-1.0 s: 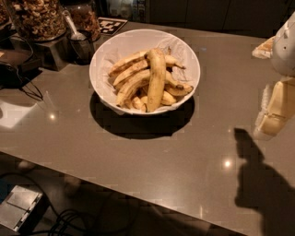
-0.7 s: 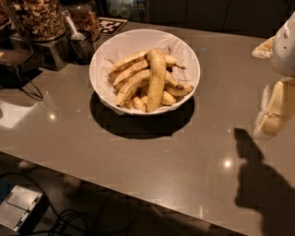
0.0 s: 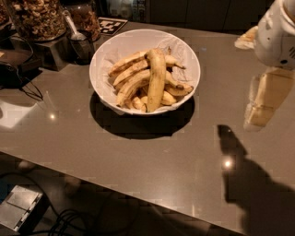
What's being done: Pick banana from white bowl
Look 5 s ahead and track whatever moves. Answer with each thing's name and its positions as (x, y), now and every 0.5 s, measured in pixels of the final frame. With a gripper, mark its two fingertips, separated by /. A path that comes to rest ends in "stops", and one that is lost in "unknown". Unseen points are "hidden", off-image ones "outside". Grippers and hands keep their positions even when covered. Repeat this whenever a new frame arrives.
robot gripper: (236, 44)/(250, 129) (207, 35)/(236, 124) (191, 30)/(226, 118) (182, 27)/(217, 111) (173, 24)/(208, 104) (161, 26)/(202, 104) (153, 27)/(197, 102) (142, 28)/(191, 98) (128, 29)/(183, 91) (130, 44)/(175, 89) (132, 53)/(173, 89)

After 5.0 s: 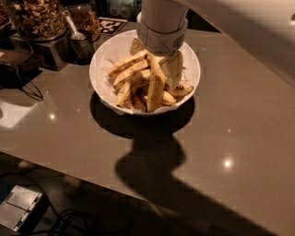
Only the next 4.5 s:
yellow banana: (157, 79) (157, 79) (157, 79) (156, 80) (157, 83) (158, 81) (159, 74) (162, 74) (165, 75) (173, 79)
robot gripper: (132, 53)/(173, 89) (133, 58)/(174, 91) (133, 64)/(175, 94) (142, 76)/(165, 96) (150, 85)/(165, 99) (151, 82)/(165, 97) (152, 71)/(165, 88) (155, 69)/(169, 88) (159, 68)/(173, 88) (168, 72)/(182, 94)

